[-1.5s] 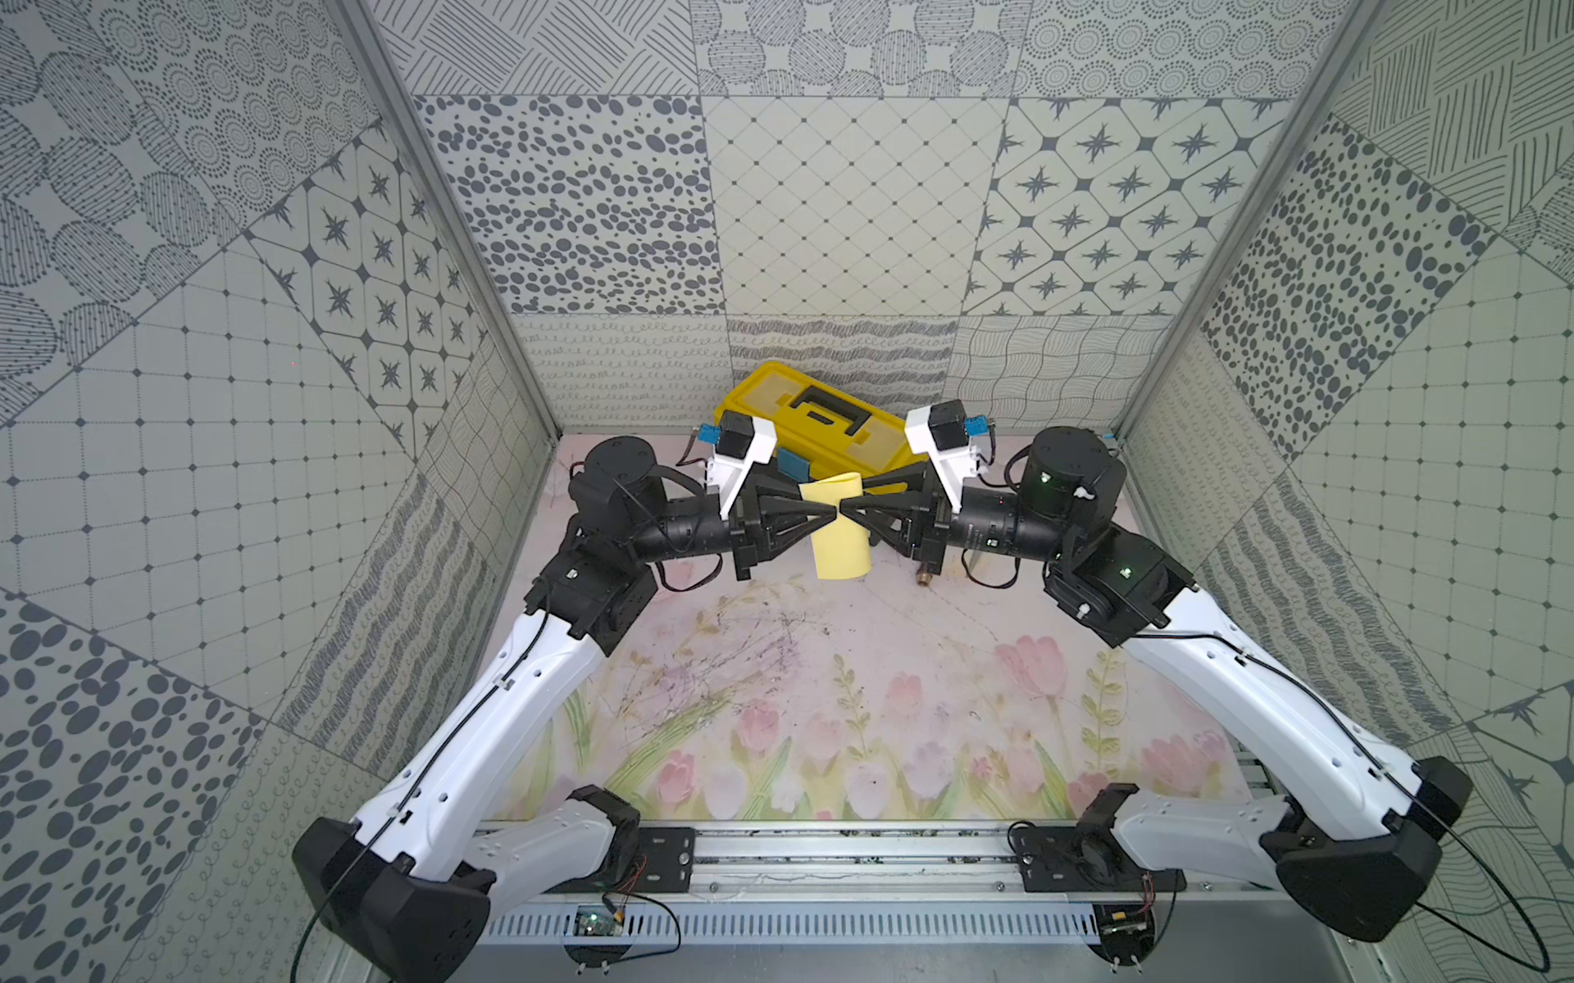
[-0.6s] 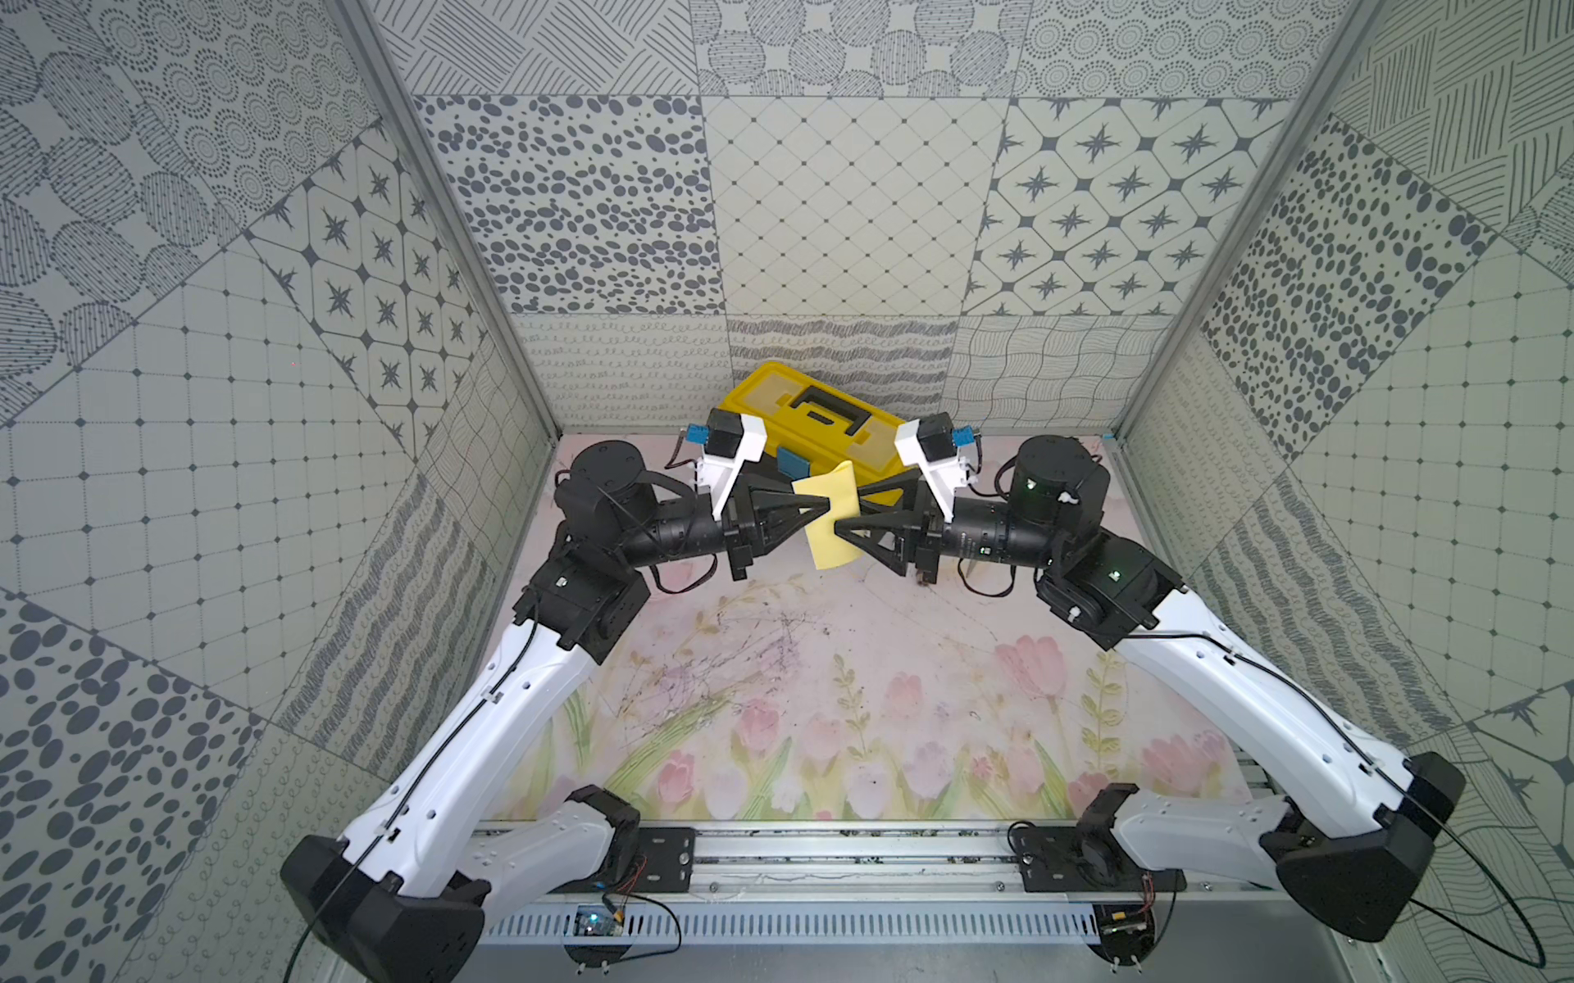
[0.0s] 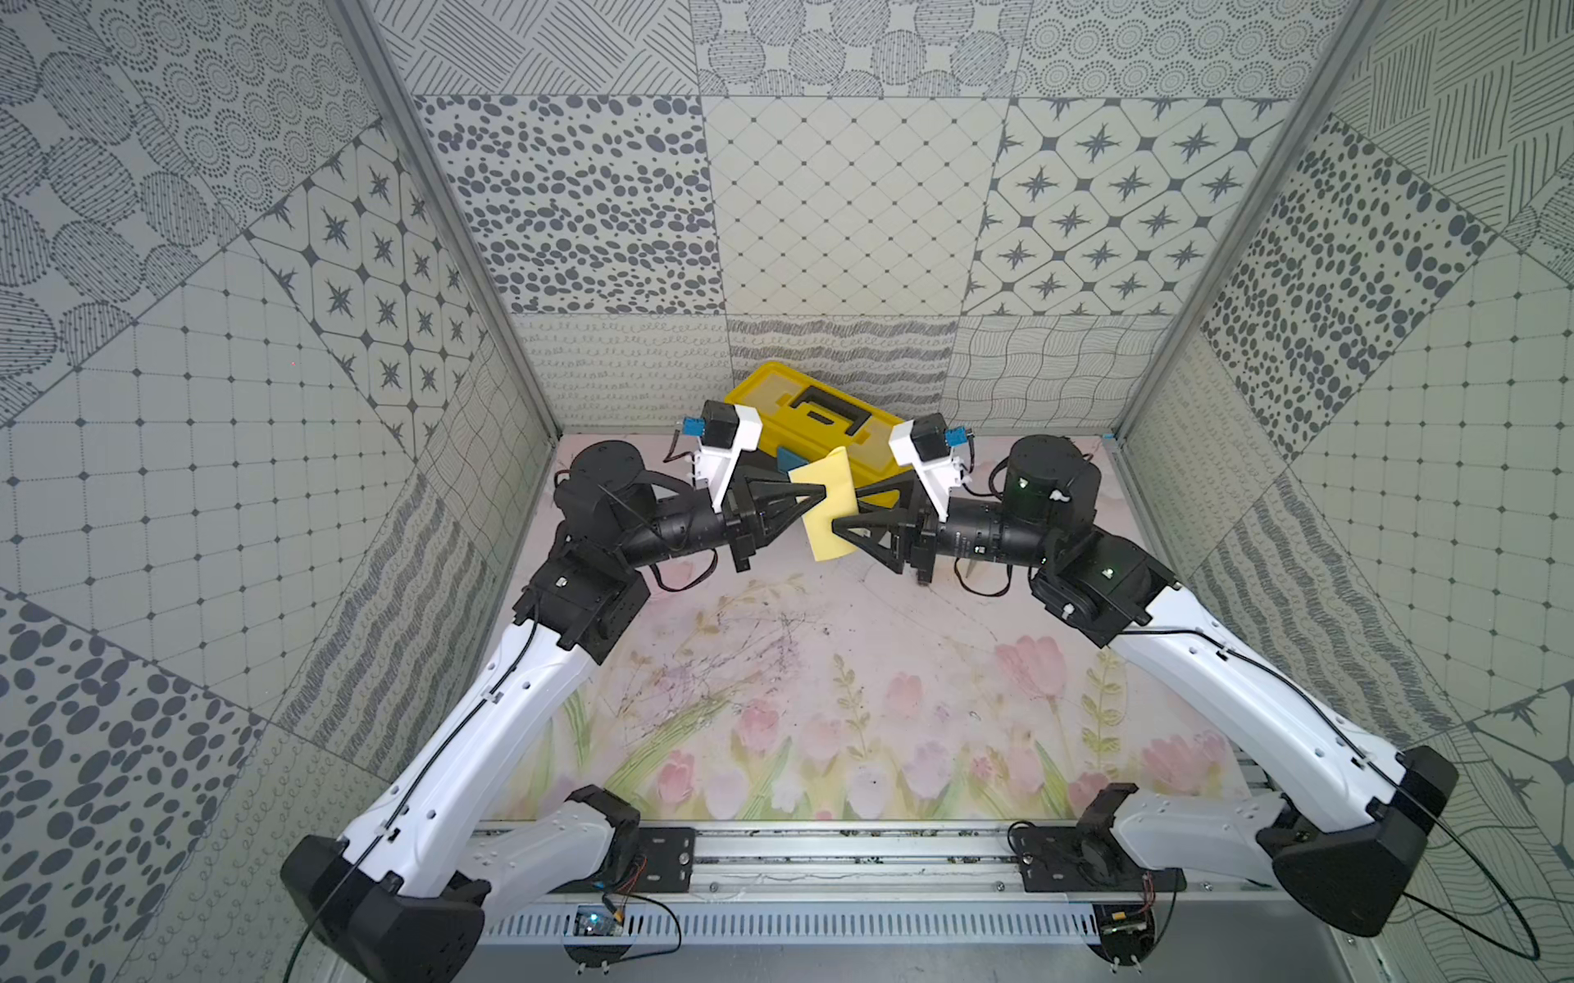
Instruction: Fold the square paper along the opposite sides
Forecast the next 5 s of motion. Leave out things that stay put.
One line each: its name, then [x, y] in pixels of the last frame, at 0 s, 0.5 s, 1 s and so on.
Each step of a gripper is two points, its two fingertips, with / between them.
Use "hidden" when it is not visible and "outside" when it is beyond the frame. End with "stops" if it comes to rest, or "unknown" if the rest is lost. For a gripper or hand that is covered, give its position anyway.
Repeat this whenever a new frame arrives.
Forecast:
yellow paper: [826, 504] [828, 501] [829, 499] [831, 496] [828, 501] [826, 501] [825, 501] [826, 503] [839, 509] [858, 528] [841, 542]
robot's left gripper: [822, 487]/[824, 490] [823, 483]/[824, 487] [824, 480]/[829, 489] [825, 479]/[831, 491] [823, 478]/[830, 493] [825, 484]/[831, 497] [824, 489]/[828, 500] [819, 475]/[835, 517] [818, 479]/[832, 544] [831, 495]/[830, 571] [838, 499]/[831, 576]
robot's right gripper: [832, 525]/[842, 500] [831, 522]/[839, 502] [829, 522]/[836, 506] [829, 521]/[835, 508] [828, 529]/[833, 512] [829, 531]/[833, 513] [829, 531]/[833, 512] [829, 532]/[834, 513] [845, 536]/[846, 516] [864, 557]/[857, 535] [844, 575]/[834, 554]

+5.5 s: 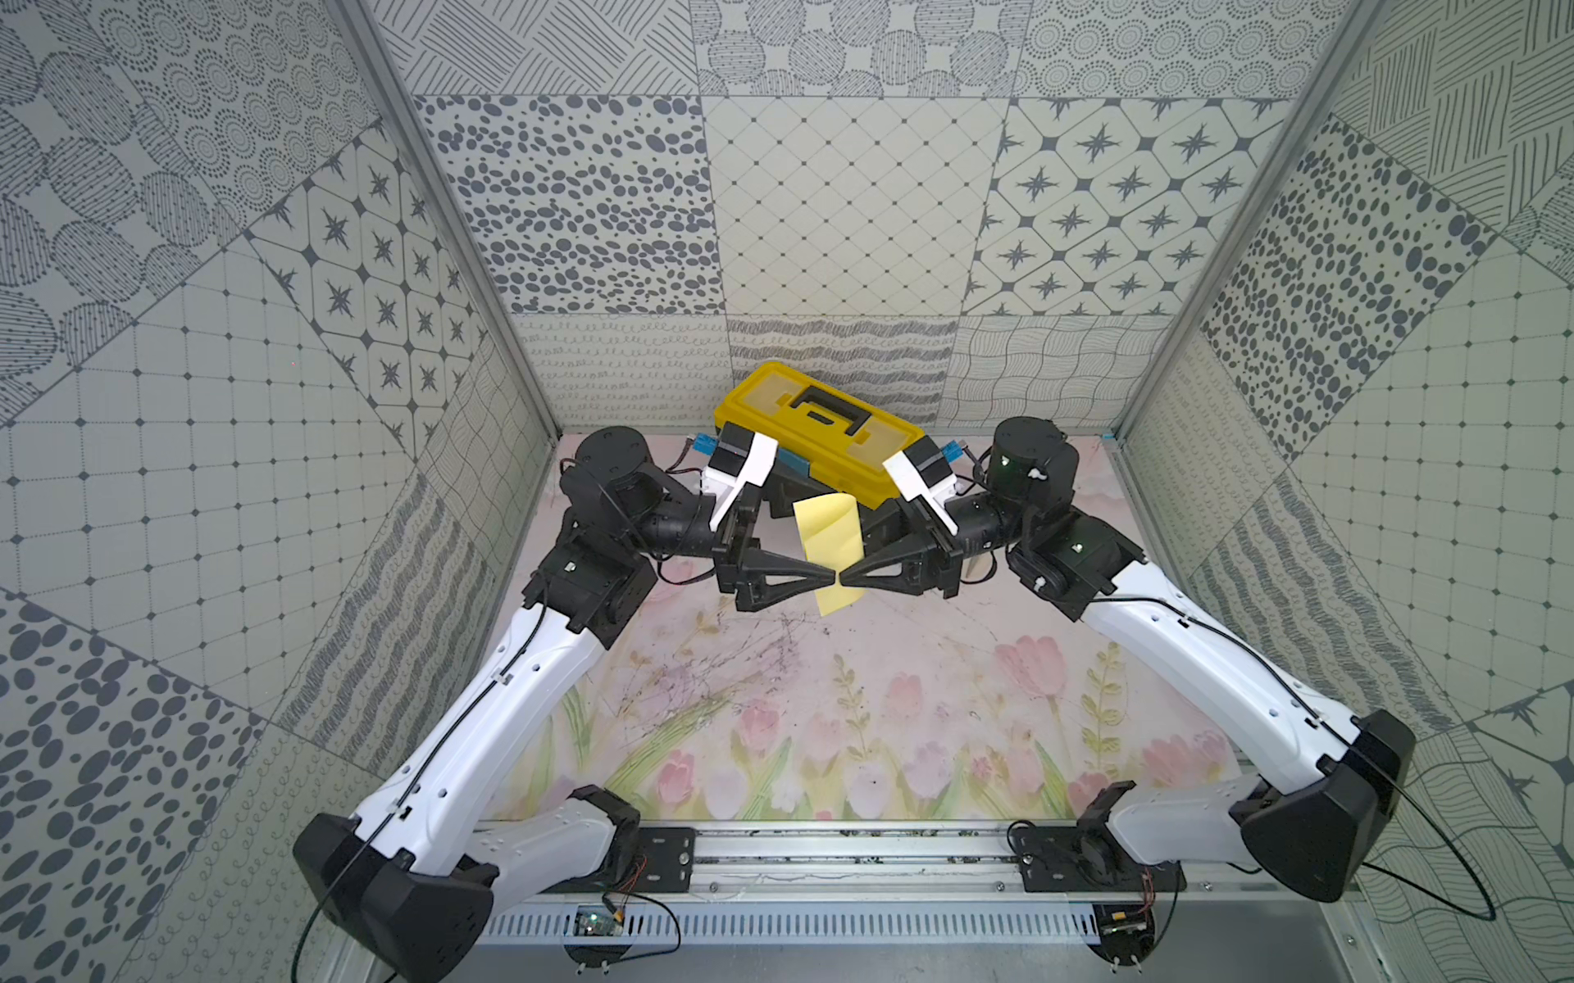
robot's left gripper: [841, 502]/[833, 574] [841, 520]/[837, 554] [838, 535]/[838, 539] [834, 540]/[834, 542] [834, 554]/[834, 555] [831, 563]/[831, 564] [829, 560]/[829, 561] [826, 549]/[826, 554] [820, 524]/[820, 588] [832, 523]/[831, 585] [834, 546]/[831, 589]
robot's right gripper: [841, 580]/[830, 558] [840, 579]/[830, 558] [840, 579]/[829, 557] [843, 574]/[829, 536] [882, 566]/[868, 536] [877, 568]/[864, 542] [855, 571]/[844, 544] [831, 564]/[828, 554] [837, 560]/[834, 545] [840, 559]/[836, 541] [835, 546]/[831, 528]

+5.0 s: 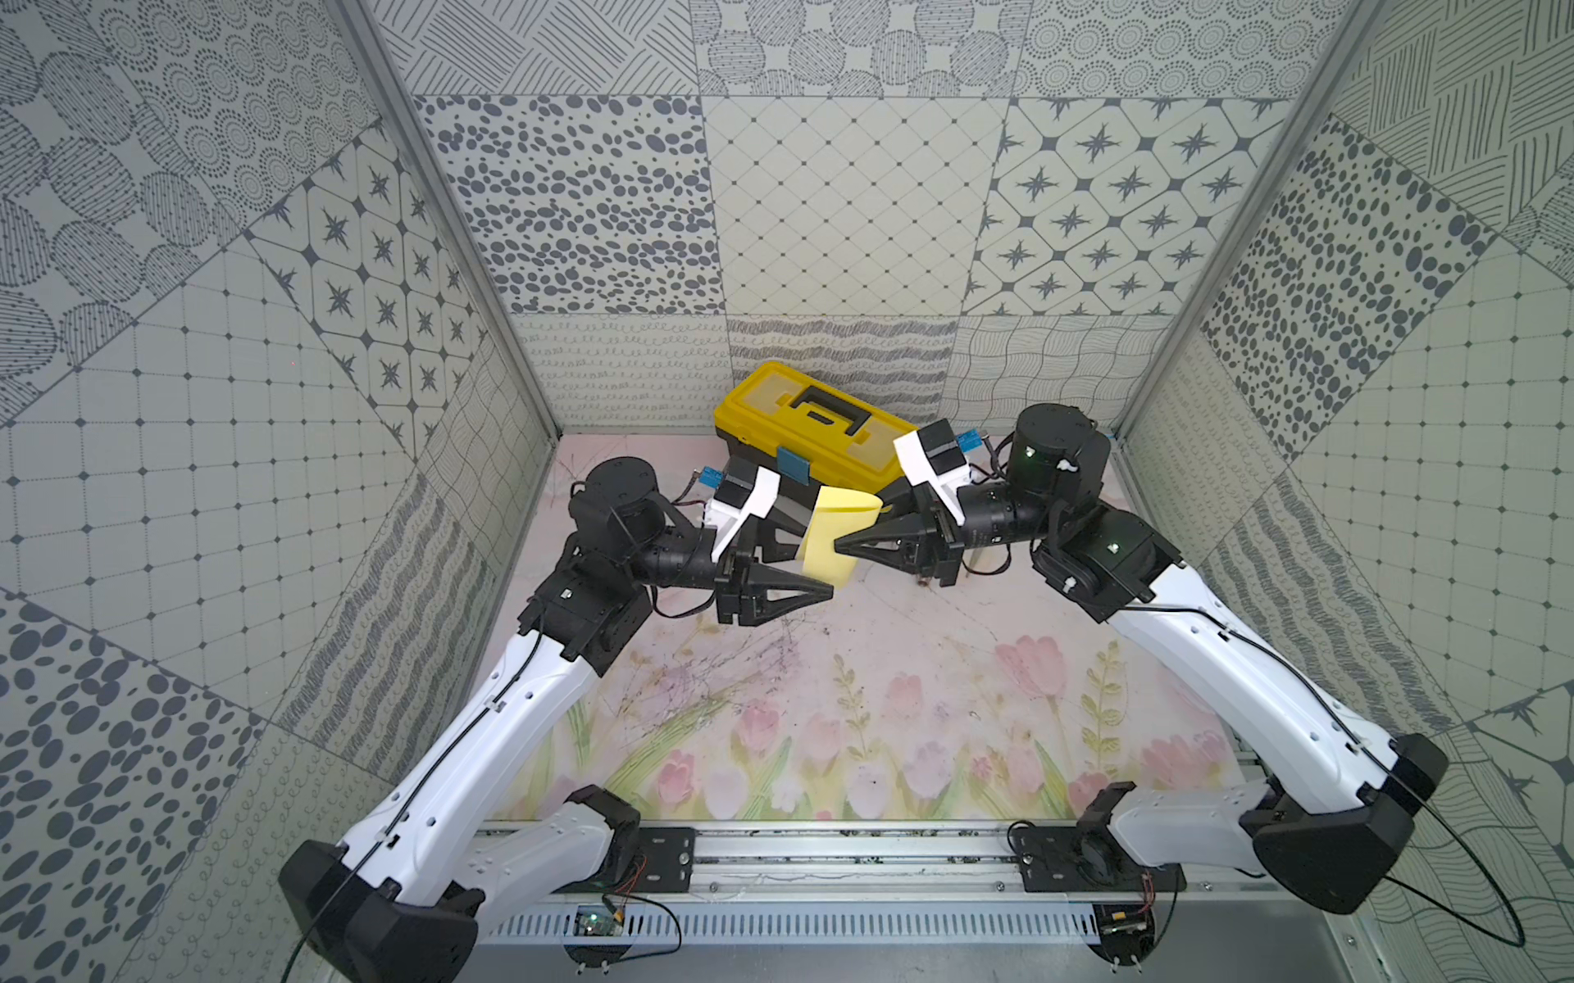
robot's right gripper: [835, 546]/[831, 528] [835, 546]/[831, 526] [843, 550]/[837, 499] [859, 499]/[865, 448] [846, 508]/[847, 471] [845, 538]/[844, 504] [844, 527]/[844, 516] stops

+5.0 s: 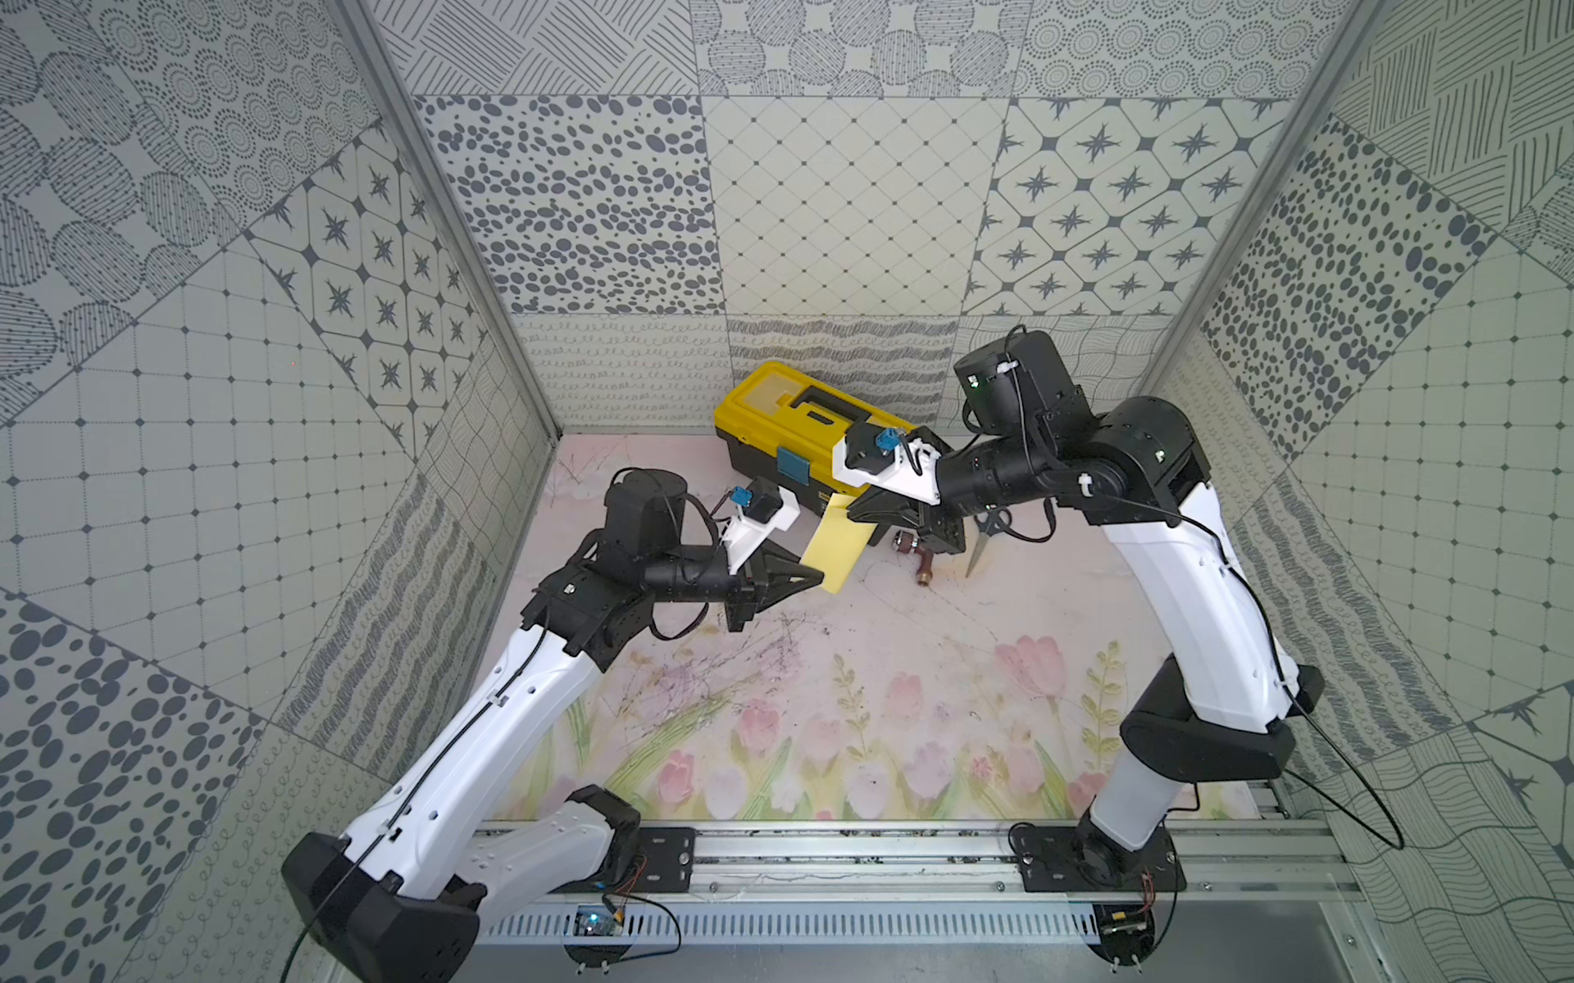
yellow paper: [836, 541] [839, 538] [839, 538] [837, 535] [820, 505] [792, 457] stops
robot's left gripper: [820, 572]/[821, 576] [819, 573]/[821, 577] [820, 575]/[820, 577] [820, 575]/[820, 576] [806, 556]/[807, 557] [796, 503]/[797, 505] stops
robot's right gripper: [851, 517]/[851, 515] [854, 518]/[854, 515] [854, 517]/[854, 514] [853, 531]/[853, 499] [883, 518]/[918, 438] [839, 537]/[854, 469] [838, 529]/[840, 479] [818, 490]/[824, 463] [817, 507]/[820, 474] stops

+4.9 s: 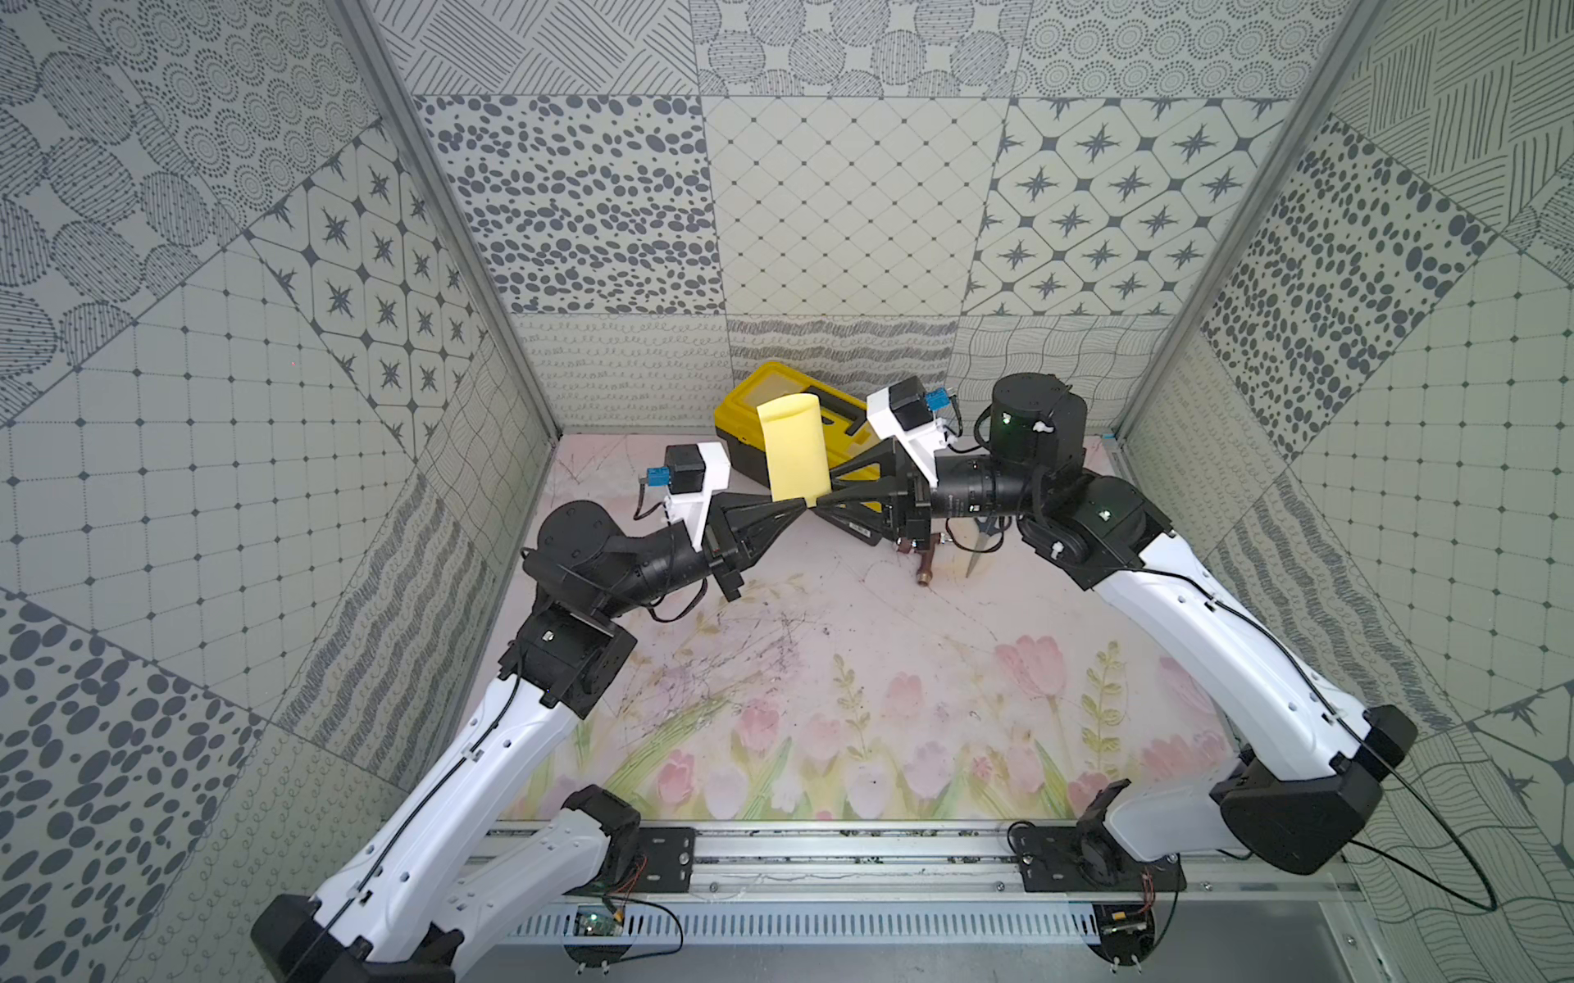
yellow paper: [794, 450] [794, 450] [794, 450] [799, 453] [799, 455] [797, 456] [800, 463] [803, 465] [807, 468] stops

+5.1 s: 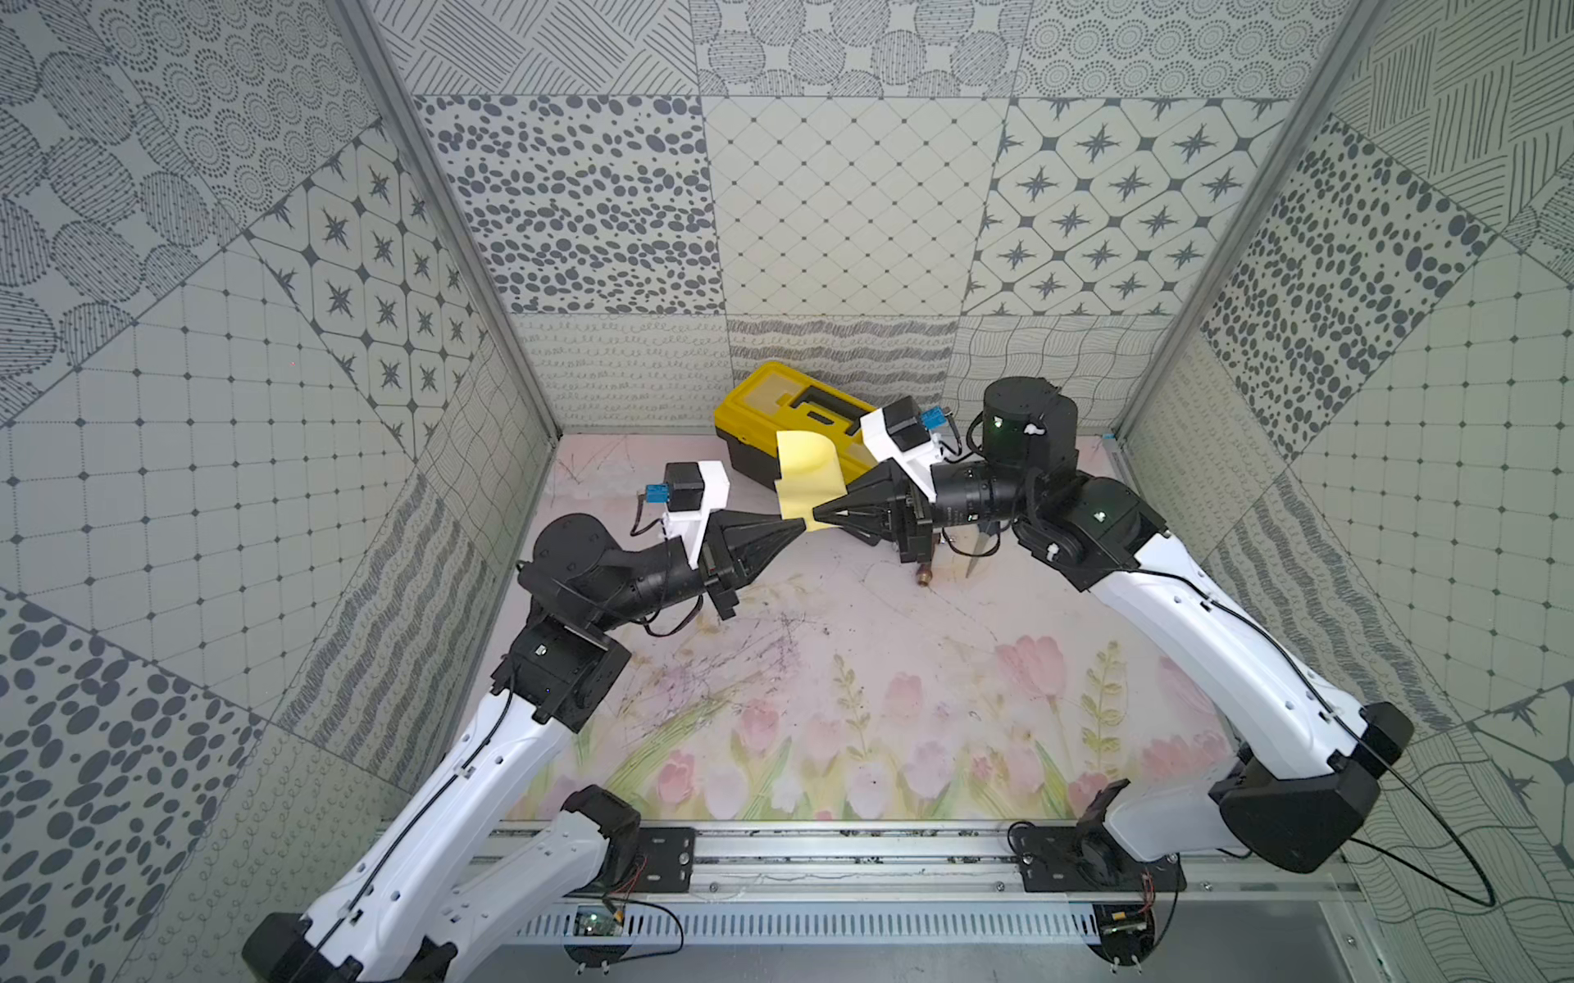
yellow paper: [809, 479] [813, 482] [815, 487] [817, 494] [818, 497] [819, 502] [822, 515] [825, 555] [820, 613] [814, 643] [814, 641]
robot's left gripper: [801, 519]/[802, 520] [802, 521]/[802, 523] [803, 525]/[803, 526] [805, 531]/[805, 532] [807, 533]/[807, 534] [807, 535]/[807, 536] [806, 542]/[807, 544] [822, 587]/[823, 588] [814, 656]/[814, 656] [800, 668]/[833, 646] [732, 692]/[780, 661]
robot's right gripper: [814, 513]/[814, 512] [815, 512]/[815, 509] [818, 504]/[818, 502] [820, 489]/[820, 487] [823, 477]/[823, 475] [823, 474]/[823, 472] [823, 481]/[826, 452] [876, 463]/[920, 410] [887, 496]/[933, 471] [893, 492]/[938, 469] [902, 495]/[946, 474]

